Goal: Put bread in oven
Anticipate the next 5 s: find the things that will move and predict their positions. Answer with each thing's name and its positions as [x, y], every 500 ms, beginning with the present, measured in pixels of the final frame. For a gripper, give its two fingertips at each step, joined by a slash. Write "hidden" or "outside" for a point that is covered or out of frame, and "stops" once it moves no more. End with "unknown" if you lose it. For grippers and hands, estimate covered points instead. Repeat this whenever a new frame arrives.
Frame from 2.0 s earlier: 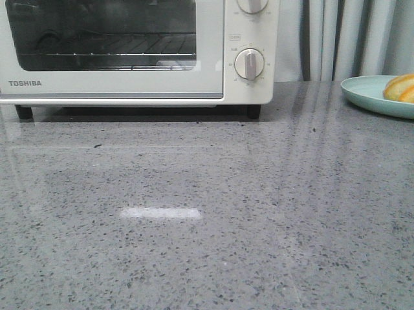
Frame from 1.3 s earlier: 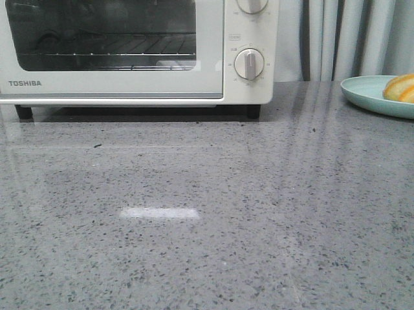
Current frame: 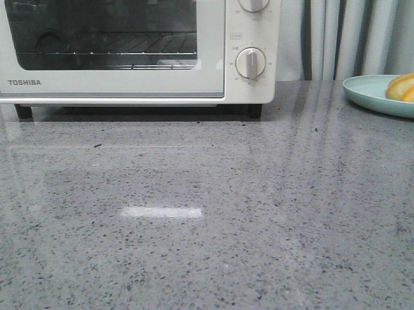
oven door with glass window: [110, 43] [110, 43] [110, 43] [110, 43] [110, 53] [110, 63] [107, 115] [107, 127] stops
golden croissant bread: [409, 88] [409, 88] [409, 88] [409, 88] [409, 88] [409, 88] [409, 88] [409, 88] [409, 88] [409, 88] [409, 78]
left gripper: outside outside outside outside outside [73, 48]/[70, 72] [55, 132]/[42, 152] outside outside outside outside

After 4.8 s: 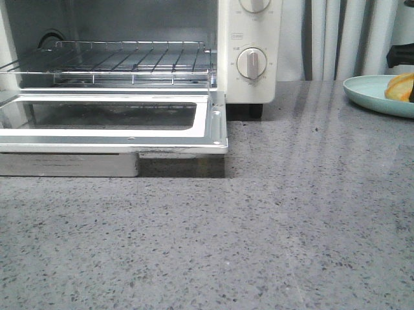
golden croissant bread: [408, 88] [410, 64] [290, 50] [169, 37] [127, 37] [131, 41] stops
right gripper: [411, 101]/[411, 87] [413, 75]/[412, 61] [299, 64]/[303, 52] [185, 52]/[195, 42] [129, 45]/[155, 37] outside outside outside outside outside outside

